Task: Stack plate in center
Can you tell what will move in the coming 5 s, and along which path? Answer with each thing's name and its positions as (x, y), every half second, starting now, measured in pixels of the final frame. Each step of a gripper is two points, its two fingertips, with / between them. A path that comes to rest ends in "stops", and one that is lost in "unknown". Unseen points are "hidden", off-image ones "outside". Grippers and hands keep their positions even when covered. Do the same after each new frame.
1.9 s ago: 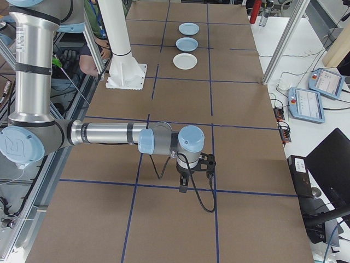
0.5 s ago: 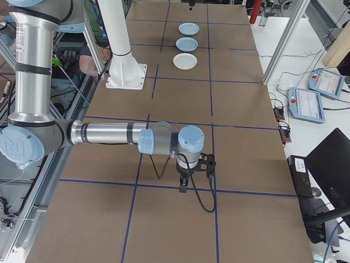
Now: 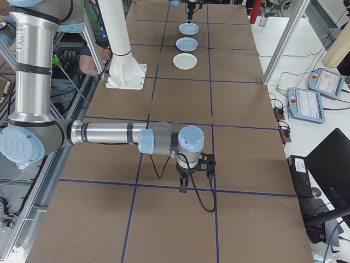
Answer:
light blue plate: (189, 28) (189, 28) (188, 29) (185, 29) (187, 27) (192, 26) (193, 30) (191, 36) (189, 39) (188, 41) (187, 43)
right gripper: (189, 23)/(189, 21) (188, 25)/(188, 23) (187, 26)/(187, 25) (185, 26)/(185, 24) (187, 22)/(187, 21) (191, 21)/(191, 20) (192, 25)/(192, 24) (190, 31)/(190, 29) (188, 33)/(188, 32) stops

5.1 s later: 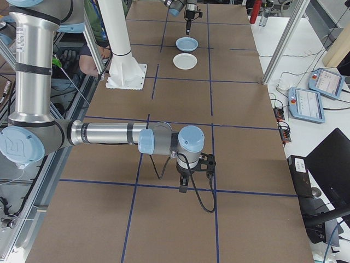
white plate: (185, 61) (185, 61) (185, 61) (185, 61) (185, 61) (185, 61) (185, 60) (184, 55) (183, 51) (184, 47) (186, 43)
right gripper: (188, 35)/(188, 32) (185, 42)/(184, 39) (183, 48)/(181, 46) (181, 54)/(178, 51) (179, 57)/(176, 55) (178, 57)/(176, 56) (178, 55)/(177, 54) (180, 50)/(179, 49) (181, 44)/(181, 43) (183, 40)/(183, 39) (186, 37)/(185, 36)

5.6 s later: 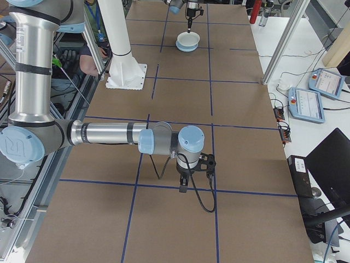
right gripper: (189, 33)/(189, 32) (188, 32)/(189, 31) (188, 32)/(189, 30) (189, 30)/(189, 27) (190, 23)/(191, 20) (194, 12)/(194, 10) outside outside outside outside outside

